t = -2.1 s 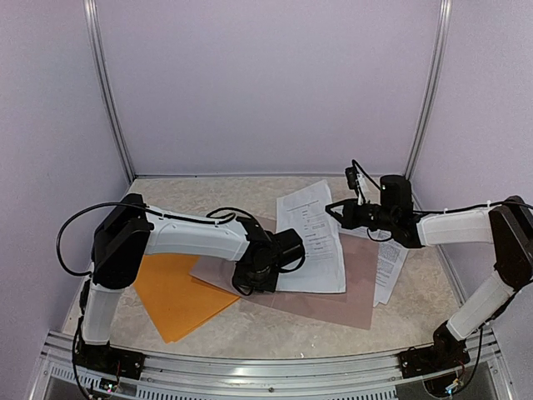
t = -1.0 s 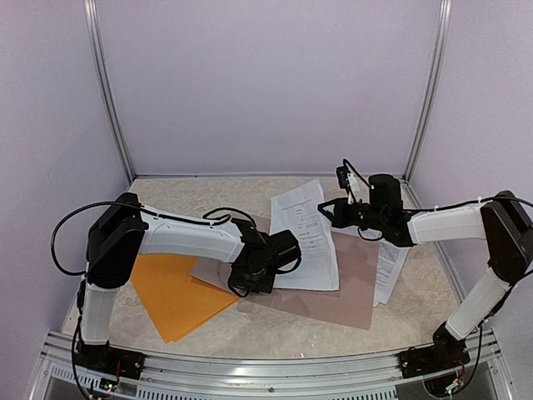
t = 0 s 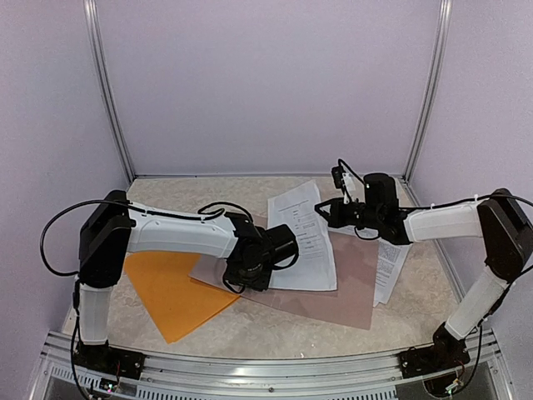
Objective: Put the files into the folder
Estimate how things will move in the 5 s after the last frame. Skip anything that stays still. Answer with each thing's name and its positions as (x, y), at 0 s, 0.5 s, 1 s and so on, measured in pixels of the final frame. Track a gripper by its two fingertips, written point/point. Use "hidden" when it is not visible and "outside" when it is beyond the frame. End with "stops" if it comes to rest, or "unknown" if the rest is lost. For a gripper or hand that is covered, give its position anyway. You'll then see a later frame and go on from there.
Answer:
white printed paper stack: (300, 239) (295, 242) (286, 243) (278, 245) (274, 247) (273, 249) (271, 251) stops
robot's left gripper: (242, 280)/(256, 283) (233, 276)/(255, 281) (210, 273)/(240, 278) (190, 266)/(220, 265) (180, 275)/(208, 268) (194, 277)/(221, 267) stops
robot's right gripper: (315, 208)/(315, 208) (310, 211)/(310, 211) (305, 213)/(305, 213) (301, 215)/(301, 215) (299, 218)/(299, 218) (296, 221)/(296, 221) (293, 221)/(293, 221) (299, 221)/(299, 221) (297, 227)/(299, 227) (302, 231)/(306, 231) (306, 237)/(306, 237)

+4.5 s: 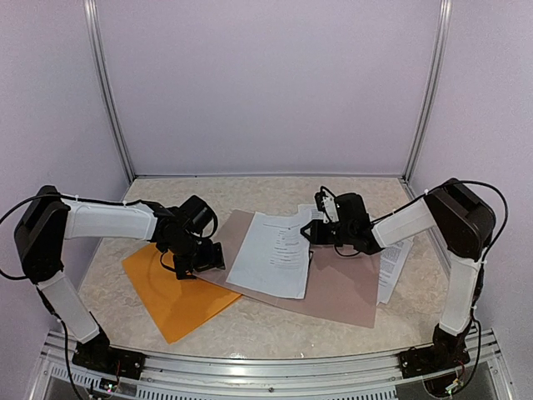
robot's right gripper: (302, 231)/(306, 231) (306, 239)/(306, 239) (303, 239)/(303, 239) (298, 236)/(298, 236) (305, 233)/(305, 233) (312, 228)/(312, 228) (304, 234)/(304, 234) (298, 233)/(298, 233) (298, 232)/(298, 232) (300, 233)/(300, 233) (293, 237)/(293, 237)

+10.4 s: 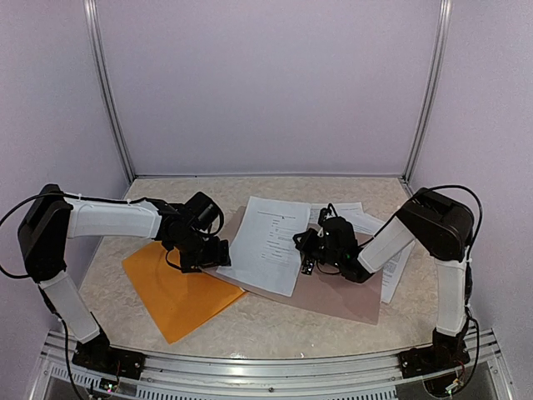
robot's right gripper: (294, 238)/(294, 238) (289, 237)/(289, 237) (286, 238)/(287, 238) (296, 233)/(296, 233) (288, 236)/(288, 236) (285, 237)/(285, 237) (284, 234)/(284, 234) (285, 233)/(285, 233) (286, 232)/(286, 232) (277, 235)/(277, 235) (283, 235)/(283, 235)

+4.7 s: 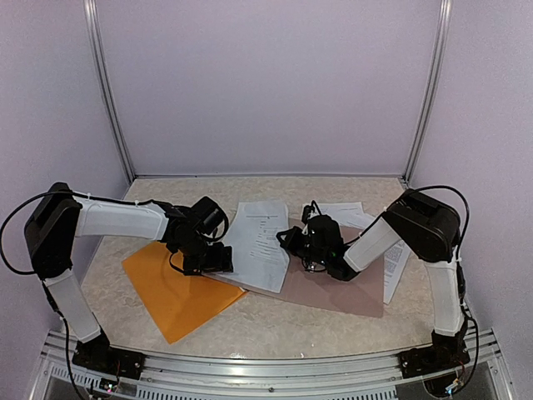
robot's left gripper: (204, 273)/(232, 270) (205, 273)/(233, 270) (204, 275)/(233, 274) (209, 283)/(238, 279) (214, 286)/(245, 275) (213, 288)/(242, 273) (215, 285)/(244, 270) (214, 283)/(243, 268) stops

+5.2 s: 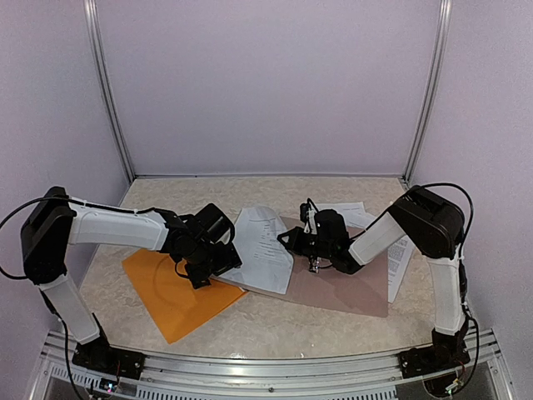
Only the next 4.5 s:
white printed paper stack: (258, 250) (258, 250) (259, 249) (259, 249) (259, 249) (258, 250) (259, 250) (261, 250) (262, 251) (247, 248)
robot's left gripper: (210, 281)/(238, 266) (210, 281)/(238, 266) (209, 280)/(237, 265) (203, 273)/(232, 259) (191, 261)/(222, 249) (202, 249)/(228, 240) (215, 239)/(233, 232) (231, 242)/(240, 235) (233, 241)/(233, 241) (214, 232)/(214, 232)
robot's right gripper: (278, 238)/(278, 238) (277, 239)/(277, 239) (275, 239)/(279, 240) (278, 225)/(294, 228) (294, 218)/(315, 216) (307, 235)/(327, 230) (310, 249)/(327, 245) (311, 252)/(328, 249) (309, 246)/(326, 242) (312, 240)/(328, 236)

